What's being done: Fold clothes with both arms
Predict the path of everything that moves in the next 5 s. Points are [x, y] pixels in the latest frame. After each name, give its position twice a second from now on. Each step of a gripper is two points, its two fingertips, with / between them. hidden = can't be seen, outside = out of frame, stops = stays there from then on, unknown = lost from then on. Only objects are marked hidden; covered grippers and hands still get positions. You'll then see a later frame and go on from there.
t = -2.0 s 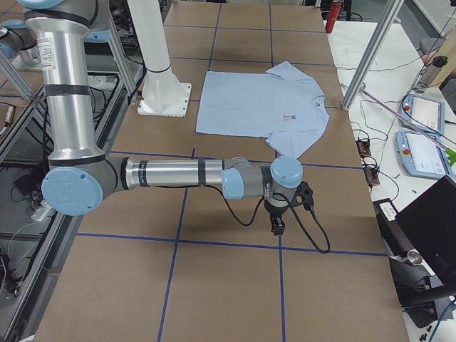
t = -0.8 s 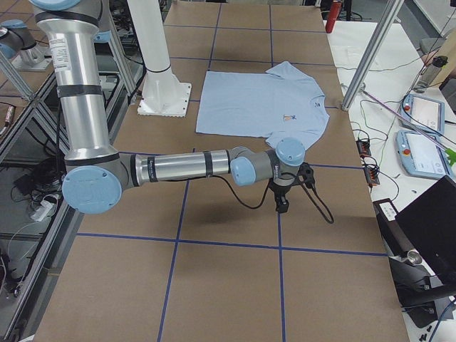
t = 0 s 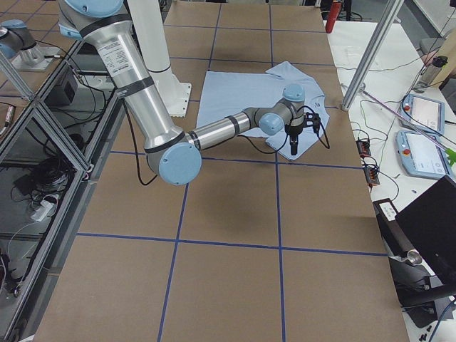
robot's left gripper: outside/[267, 3] outside/[267, 3] outside/[267, 4] outside/[267, 4] outside/[267, 4] outside/[267, 3] [275, 7]/[270, 12] [276, 36]/[274, 39] [281, 50]/[281, 55] [284, 54]/[285, 58] [285, 56]/[286, 61]
robot's right gripper: [293, 140]/[293, 155] [299, 144]/[299, 157] [294, 150]/[293, 162] [293, 157]/[293, 157] [290, 132]/[290, 132] [294, 110]/[294, 111] [290, 87]/[287, 97] [271, 68]/[266, 84] [261, 67]/[255, 85] [262, 76]/[257, 93] [262, 78]/[256, 95]

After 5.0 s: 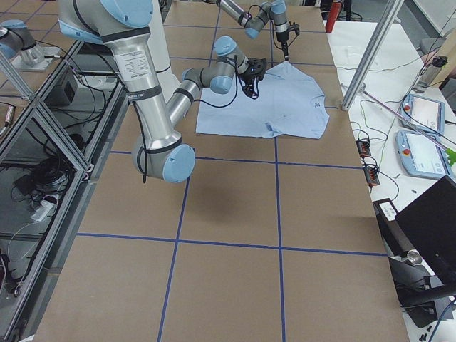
robot's left gripper: [285, 57]/[286, 61] [285, 59]/[286, 63] [284, 60]/[285, 64] [285, 63]/[285, 63] [286, 69]/[286, 69] [290, 79]/[290, 79] [284, 81]/[285, 83] [263, 74]/[265, 74] [241, 74]/[243, 74] [233, 74]/[235, 74] [232, 75]/[234, 74]
robot's right gripper: [261, 78]/[256, 95] [262, 79]/[257, 96] [262, 81]/[257, 97] [262, 82]/[257, 98] [261, 84]/[256, 100] [258, 87]/[253, 103] [256, 86]/[251, 102] [242, 91]/[235, 107] [223, 108]/[215, 121] [212, 117]/[204, 129] [207, 122]/[199, 133]

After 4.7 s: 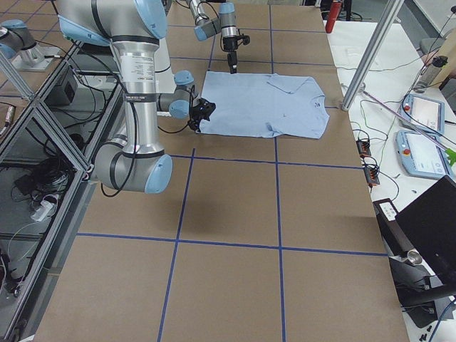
robot's left gripper: [233, 75]/[235, 74] [231, 76]/[233, 75] [231, 76]/[233, 76] [231, 76]/[233, 76] [226, 76]/[228, 78] [219, 70]/[221, 75] [215, 69]/[217, 75] [211, 70]/[212, 75] [207, 71]/[208, 76] [205, 73]/[206, 74] [202, 72]/[202, 72]
robot's right gripper: [209, 120]/[200, 131] [205, 123]/[197, 133] [201, 125]/[194, 134] [198, 130]/[195, 133] [198, 124]/[198, 124] stops

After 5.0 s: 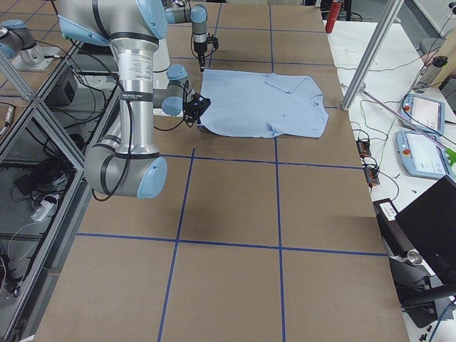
light blue t-shirt: [261, 104] [261, 103] [264, 102] [273, 104] [279, 104] [283, 104] [286, 103] stops
robot's left gripper: [202, 72]/[202, 72] [198, 64]/[198, 64] [216, 61]/[216, 61] [244, 58]/[244, 58] [272, 60]/[272, 60] [290, 64]/[290, 64] [294, 67]/[294, 68] stops
robot's right gripper: [199, 123]/[199, 123] [197, 117]/[197, 117] [213, 114]/[213, 115] [248, 116]/[248, 116] [285, 116]/[285, 116] [303, 119]/[303, 119] [309, 123]/[309, 123] [310, 126]/[310, 126] [310, 128]/[309, 129] [302, 120]/[299, 126] [270, 122]/[265, 130]

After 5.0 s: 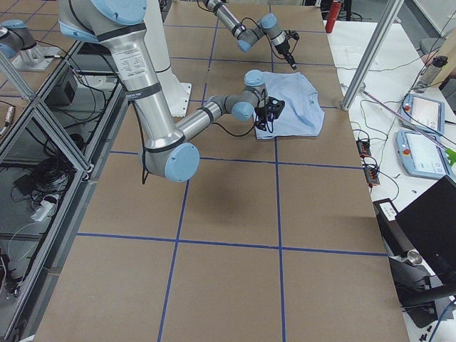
light blue t-shirt: [286, 105] [286, 105] [286, 105] [284, 107] [269, 113] [245, 121] [236, 123] [236, 123] [236, 123] [236, 122] [243, 118]
robot's left gripper: [293, 68]/[295, 70] [293, 68]/[295, 70] [293, 68]/[295, 70] [293, 69]/[294, 70] [287, 73]/[289, 75] [274, 80]/[275, 80] [253, 84]/[255, 84] [246, 86]/[249, 87] [240, 84]/[243, 86] [237, 85]/[240, 87] [238, 86]/[239, 87]
robot's right gripper: [269, 122]/[265, 131] [264, 129]/[258, 138] [262, 133]/[258, 140] [259, 134]/[259, 135] [226, 130]/[226, 131] [193, 122]/[193, 122] [192, 118]/[188, 123] [205, 111]/[195, 125] [210, 114]/[200, 127] [216, 115]/[205, 128] [218, 115]/[208, 128]

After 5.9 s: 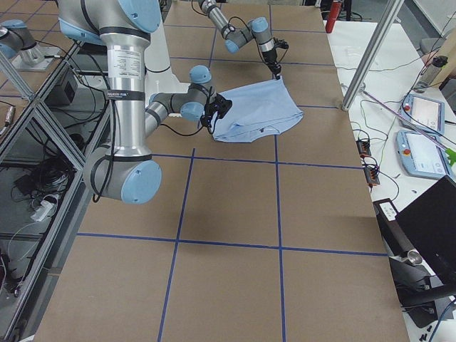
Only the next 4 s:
light blue t-shirt: [255, 112] [259, 112] [263, 111] stops
robot's left gripper: [278, 80]/[278, 80] [296, 87]/[296, 87] [300, 90]/[300, 90] [300, 87]/[303, 88] [296, 85]/[299, 85] stops
robot's right gripper: [221, 113]/[211, 126] [225, 111]/[215, 124] [232, 112]/[222, 125] [232, 117]/[223, 130] [229, 120]/[220, 132] [226, 120]/[216, 132] [224, 121]/[215, 130] [222, 123]/[217, 129] [221, 125]/[220, 126]

